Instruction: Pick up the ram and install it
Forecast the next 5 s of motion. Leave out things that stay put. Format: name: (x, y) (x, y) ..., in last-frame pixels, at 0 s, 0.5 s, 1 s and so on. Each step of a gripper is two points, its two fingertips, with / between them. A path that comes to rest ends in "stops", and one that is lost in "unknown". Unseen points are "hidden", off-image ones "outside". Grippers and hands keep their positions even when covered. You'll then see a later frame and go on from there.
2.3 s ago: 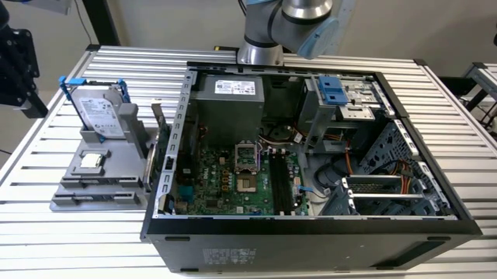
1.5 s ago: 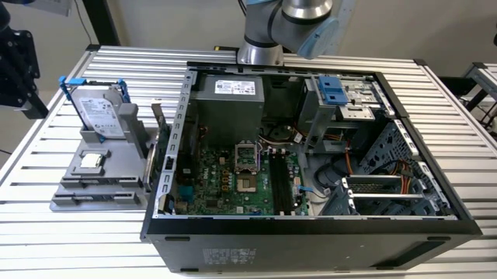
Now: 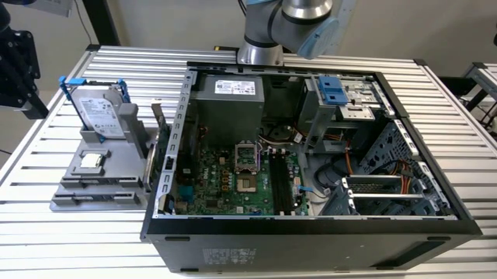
gripper: (39, 114)/(39, 114) (39, 114)/(39, 114) (45, 87)/(21, 132) (45, 87)/(21, 132) (45, 87)/(21, 132) (47, 89)/(22, 134) (48, 91)/(24, 136) (50, 92)/(25, 138) (52, 96)/(28, 141) (53, 98)/(30, 143) (55, 100)/(32, 146)

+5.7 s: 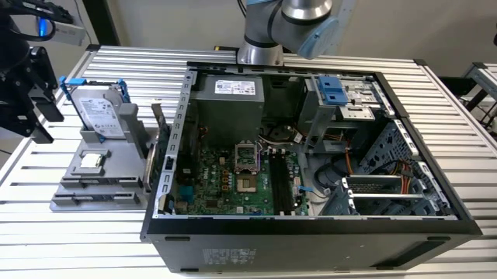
gripper: (57, 103)/(34, 148) (58, 105)/(36, 150) (59, 107)/(37, 152) (61, 110)/(39, 154) (63, 113)/(42, 157) (65, 116)/(45, 161) (68, 120)/(48, 164) (70, 124)/(51, 168) (72, 127)/(53, 171) (74, 130)/(55, 174) (75, 132)/(57, 176)

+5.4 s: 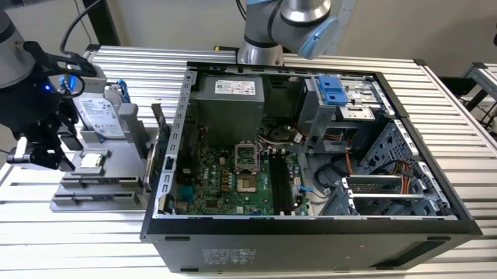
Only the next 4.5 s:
gripper: (76, 134)/(59, 177) (78, 136)/(60, 179) (79, 139)/(62, 182) (80, 141)/(64, 184) (82, 144)/(66, 186) (84, 147)/(68, 189) (84, 150)/(68, 192) (83, 155)/(67, 199) (85, 159)/(67, 203) (86, 161)/(69, 205)

